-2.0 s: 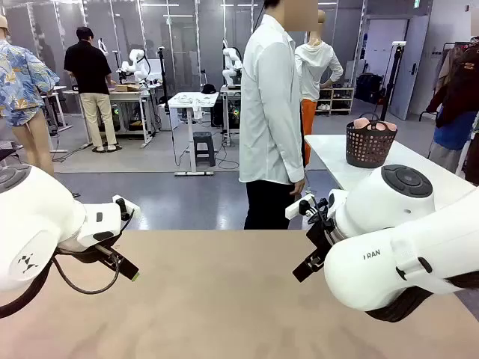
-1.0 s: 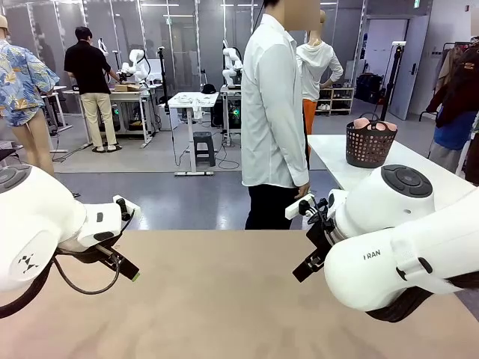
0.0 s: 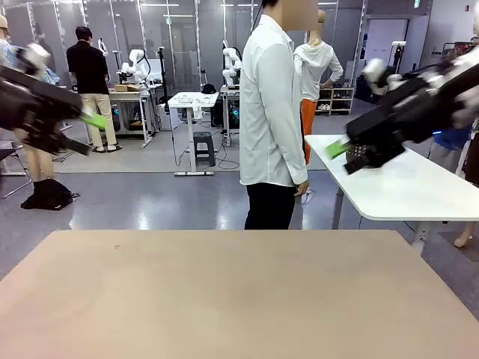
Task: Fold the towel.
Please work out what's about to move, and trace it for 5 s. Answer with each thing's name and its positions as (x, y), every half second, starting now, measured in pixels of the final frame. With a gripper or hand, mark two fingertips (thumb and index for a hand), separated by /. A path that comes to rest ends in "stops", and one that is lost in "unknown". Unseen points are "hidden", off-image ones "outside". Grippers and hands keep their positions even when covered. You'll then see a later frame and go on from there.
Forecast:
pink towel: (372, 138) (372, 138) (372, 138) (370, 138) (359, 140) (330, 164) (300, 188) (292, 207) (268, 110) (182, 212) (194, 250)
black perforated basket: (370, 144) (370, 144) (370, 144) (369, 144) (358, 145) (327, 164) (296, 184) (285, 203) (347, 230) (354, 234) (354, 234)
hand on the left: (306, 190)/(296, 195) (323, 171)/(317, 178) (346, 146)/(344, 154) (368, 126)/(375, 134) (353, 139)/(360, 147) (325, 156)/(328, 165) (297, 173)/(296, 183) (293, 187)/(290, 199) (219, 105)/(216, 113) (188, 155)/(178, 164) (218, 193)/(216, 205)
hand on the right: outside outside outside outside outside outside outside (311, 163)/(323, 180) (368, 199)/(380, 195) (373, 203)/(383, 199) (299, 182)/(305, 186)
robot's left gripper: (101, 126)/(88, 150) outside outside outside stops
robot's right gripper: (349, 173)/(332, 156) (458, 164)/(459, 125) outside outside stops

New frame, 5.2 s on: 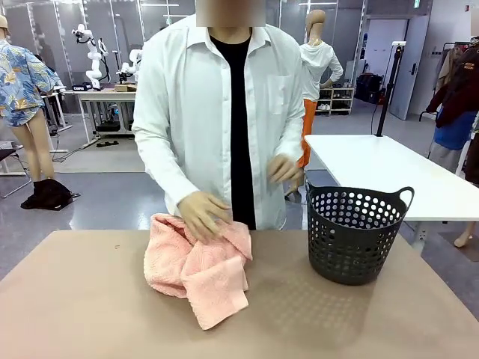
pink towel: (198, 266) (202, 275) (204, 277) (211, 255) (218, 233) (220, 227) (218, 232) (216, 237) (209, 233) (198, 223) (195, 226)
hand on the left: (230, 208)/(231, 222) (188, 224)/(188, 239) (186, 226)/(186, 241) (211, 217)/(209, 230) (237, 207)/(233, 218) (231, 205)/(226, 215) (203, 207)/(199, 218) (176, 209)/(173, 220) (139, 189)/(139, 201) (96, 155)/(100, 167) (93, 158)/(96, 172)
hand on the right: (269, 174)/(273, 180) (252, 264)/(267, 283) (226, 251)/(239, 261) (241, 208)/(248, 217) (255, 164)/(258, 173) (264, 162)/(267, 169) (270, 186)/(274, 191) (275, 211)/(282, 214) (282, 196)/(285, 200) (290, 154)/(284, 163) (287, 156)/(280, 166)

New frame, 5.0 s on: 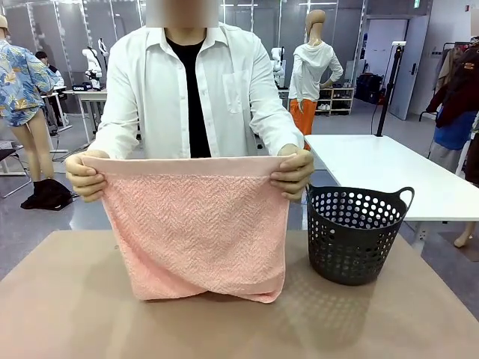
pink towel: (195, 226) (201, 228) (204, 225) (207, 223) (208, 223) (210, 221) (212, 219) (211, 215) stops
hand on the left: (93, 158)/(96, 172) (96, 162)/(100, 177) (100, 156)/(103, 169) (103, 152)/(105, 166) (103, 153)/(105, 167) (103, 151)/(105, 166) (105, 150)/(107, 165) (105, 146)/(107, 160) (104, 142)/(106, 156) (103, 142)/(105, 156) (100, 145)/(102, 157)
hand on the right: (287, 156)/(280, 166) (293, 158)/(286, 169) (299, 156)/(292, 167) (305, 156)/(298, 168) (309, 155)/(303, 169) (313, 152)/(309, 165) (316, 148)/(312, 160) (317, 143)/(314, 156) stops
robot's left gripper: outside outside outside outside (15, 72)/outside (29, 77)/(15, 61) (50, 88)/(39, 69) (132, 125)/(130, 101) (119, 113)/(132, 92) (107, 133)/(124, 115) (96, 158)/(115, 141)
robot's right gripper: outside outside outside (460, 46)/(446, 28) (387, 22)/(369, 33) (382, 22)/(364, 35) (360, 27)/(347, 43) (286, 52)/(288, 78) (283, 72)/(293, 93) (287, 95)/(295, 116) (290, 129)/(296, 152)

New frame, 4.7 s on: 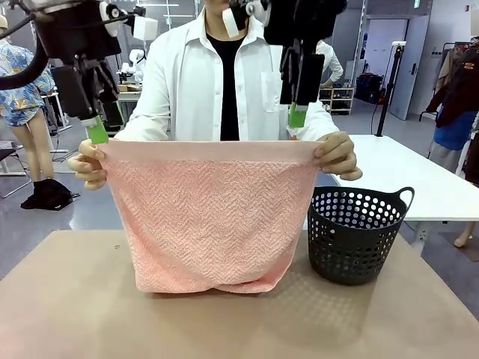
hand on the left: (103, 144)/(105, 156) (98, 146)/(100, 158) (97, 146)/(99, 157) (96, 140)/(99, 151) (95, 138)/(98, 149) (95, 137)/(97, 149) (95, 137)/(98, 149) (97, 142)/(100, 155) (101, 158)/(104, 174) outside outside
hand on the right: (318, 141)/(315, 154) (317, 140)/(313, 152) (317, 140)/(313, 153) (318, 137)/(314, 150) (318, 135)/(314, 148) (316, 134)/(313, 147) (317, 135)/(313, 148) (317, 139)/(313, 152) (314, 151)/(309, 166) outside outside
robot's left gripper: (101, 145)/(119, 128) (99, 164)/(118, 146) (105, 169)/(124, 151) (112, 155)/(129, 134) (113, 161)/(129, 141) (124, 165)/(130, 157) (125, 165)/(129, 159) (127, 163)/(127, 162) stops
robot's right gripper: (288, 109)/(295, 130) (292, 137)/(297, 161) (296, 146)/(300, 171) (297, 147)/(301, 172) (296, 152)/(300, 176) (295, 173)/(295, 179) (293, 174)/(293, 175) stops

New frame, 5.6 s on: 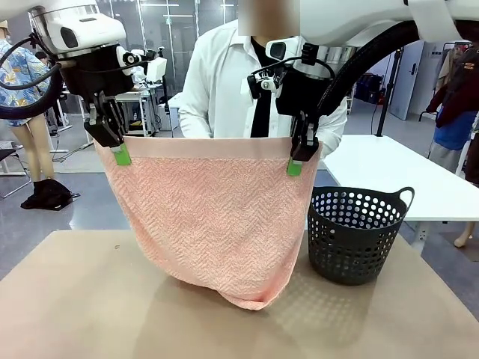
pink towel: (214, 213) (212, 202) (209, 190) (204, 197) (207, 195) (207, 185) (207, 186) (206, 193) (204, 208) (206, 215) (207, 216)
hand on the left: outside outside (189, 96)/(202, 102) (162, 127)/(166, 139) (160, 149)/(158, 161) (177, 139)/(172, 148) (168, 123)/(169, 132) (144, 112)/(148, 122) (103, 122)/(96, 136) (94, 137)/(88, 151) (100, 140)/(105, 152)
hand on the right: outside outside outside outside outside (275, 134)/(283, 140) (272, 129)/(281, 135) (275, 124)/(285, 131) (302, 131)/(309, 141) (314, 139)/(317, 148) (314, 138)/(312, 147)

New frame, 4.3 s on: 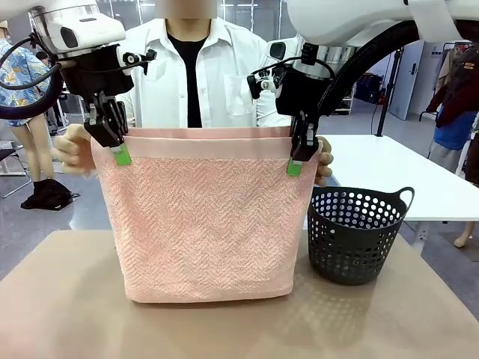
pink towel: (206, 214) (206, 216) (207, 216) (209, 215) (211, 214) (212, 210) (216, 207) (216, 204) (214, 201) (215, 204) (216, 205)
hand on the left: (91, 135)/(79, 150) (98, 139)/(101, 152) (100, 139)/(105, 152) (105, 137)/(110, 151) (107, 135)/(112, 148) (106, 129)/(113, 143) (103, 121)/(113, 132) (101, 111)/(109, 123) (99, 109)/(107, 121) (99, 110)/(107, 124) (99, 135)/(111, 152)
hand on the right: (314, 139)/(319, 148) (314, 138)/(313, 147) (314, 138)/(312, 147) (315, 138)/(312, 146) (316, 136)/(312, 145) (318, 130)/(312, 139) (319, 119)/(313, 128) (319, 110)/(315, 119) (320, 108)/(315, 118) (320, 109)/(314, 119) (316, 136)/(311, 145)
robot's left gripper: (127, 164)/(127, 163) (127, 164)/(127, 163) (127, 164)/(127, 163) (123, 166)/(130, 157) (116, 160)/(130, 141) (115, 126)/(129, 103) (115, 127)/(129, 104) (119, 140)/(131, 121) (122, 149)/(130, 136) (127, 146)/(128, 144) (127, 146)/(128, 145)
robot's right gripper: (292, 174)/(292, 175) (292, 174)/(292, 175) (292, 174)/(292, 175) (292, 167)/(293, 178) (298, 151)/(300, 173) (302, 116)/(306, 144) (297, 110)/(299, 137) (294, 118)/(295, 144) (295, 142)/(295, 145) stops

